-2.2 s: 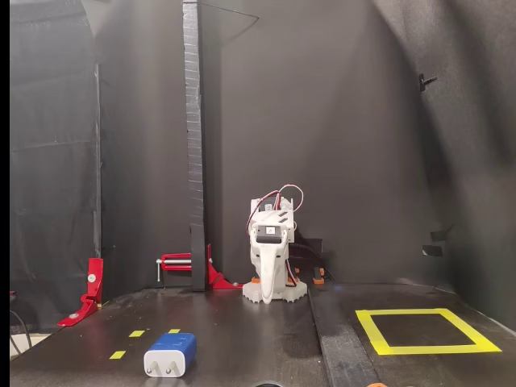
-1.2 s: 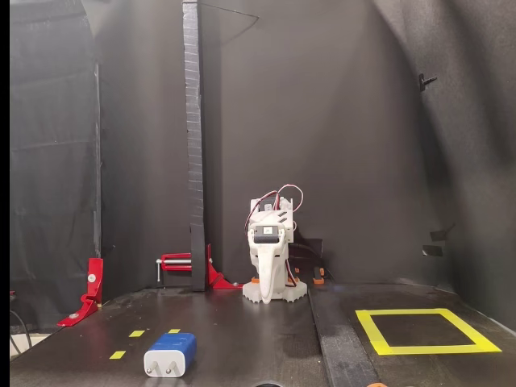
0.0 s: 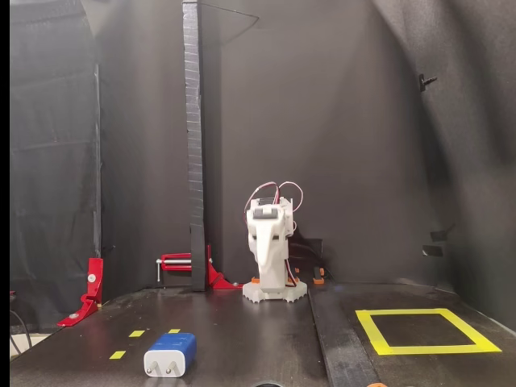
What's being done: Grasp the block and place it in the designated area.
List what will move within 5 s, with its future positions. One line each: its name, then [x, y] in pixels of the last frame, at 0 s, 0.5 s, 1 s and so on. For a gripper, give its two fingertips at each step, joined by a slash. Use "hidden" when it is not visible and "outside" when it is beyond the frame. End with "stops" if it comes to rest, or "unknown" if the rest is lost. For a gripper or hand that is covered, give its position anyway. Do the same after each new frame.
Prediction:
gripper: [267, 273]/[267, 273] [265, 208]/[265, 208] [257, 202]/[257, 202] [198, 219]/[198, 219] [191, 223]/[191, 223] [180, 216]/[180, 216] [157, 250]/[157, 250] [159, 275]/[159, 275] [160, 286]/[160, 286] [158, 291]/[158, 291] [157, 292]/[157, 292]

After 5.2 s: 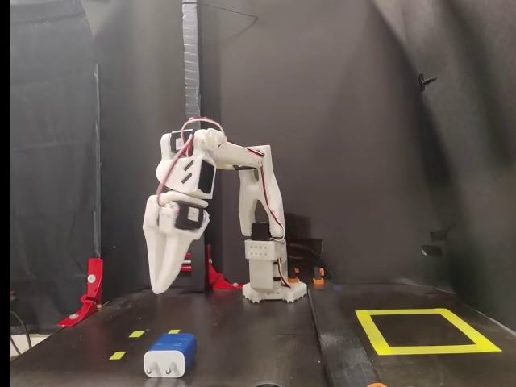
gripper: [158, 292]/[159, 292] [169, 292]/[169, 292] [170, 291]/[183, 292] [170, 285]/[235, 289] [159, 304]/[224, 309] [148, 333]/[213, 337] [149, 351]/[213, 355] [146, 365]/[211, 369] [146, 366]/[207, 371] [151, 373]/[189, 375] [150, 371]/[188, 374]

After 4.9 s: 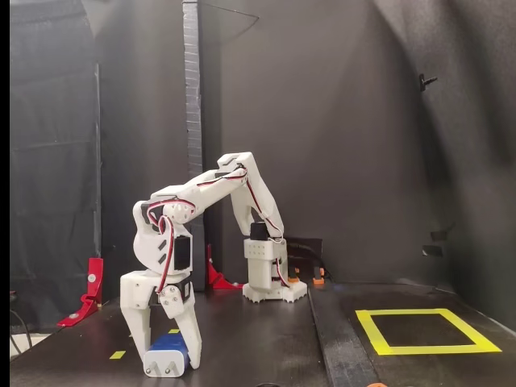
blue and white charger block: [168, 355] [181, 325] [193, 296] [206, 267] [223, 267] [267, 272] [329, 272] [384, 265] [393, 264] [402, 294] [406, 309]
gripper: [150, 372]/[188, 375] [154, 341]/[191, 343] [159, 301]/[196, 303] [190, 280]/[226, 281] [210, 281]/[245, 281] [247, 286]/[283, 287] [318, 287]/[354, 287] [365, 278]/[399, 278] [376, 275]/[409, 276] [384, 302]/[418, 304] [386, 325]/[420, 329]

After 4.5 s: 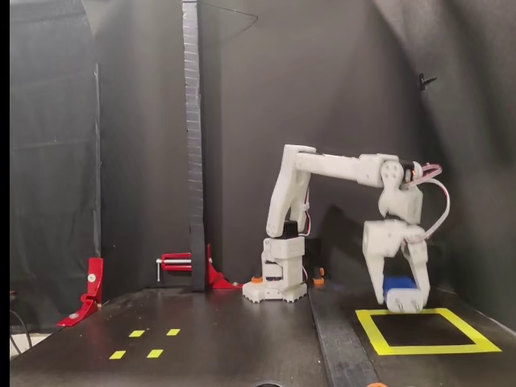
blue and white charger block: [402, 294] [406, 309] [408, 318] stops
gripper: [384, 302]/[418, 304] [386, 325]/[420, 329] [390, 328]/[424, 331] [389, 323]/[446, 329] [386, 307]/[446, 311] [374, 264]/[433, 263] [372, 264]/[419, 263] [372, 264]/[373, 264] [379, 265]/[379, 265] [376, 265]/[376, 265] [353, 274]/[353, 274]

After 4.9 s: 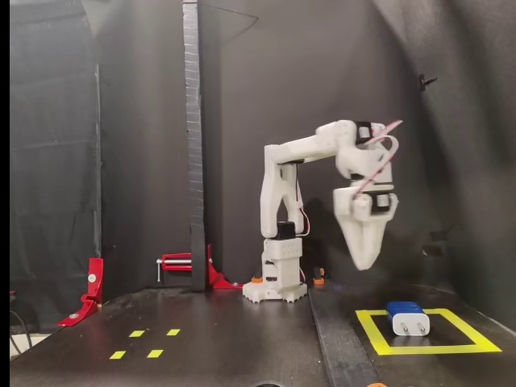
gripper: [364, 270]/[364, 270] [274, 282]/[274, 282] [255, 261]/[255, 261] [264, 238]/[264, 238] [271, 246]/[271, 246] [273, 294]/[273, 294] [273, 306]/[273, 306] [269, 305]/[269, 305] stops

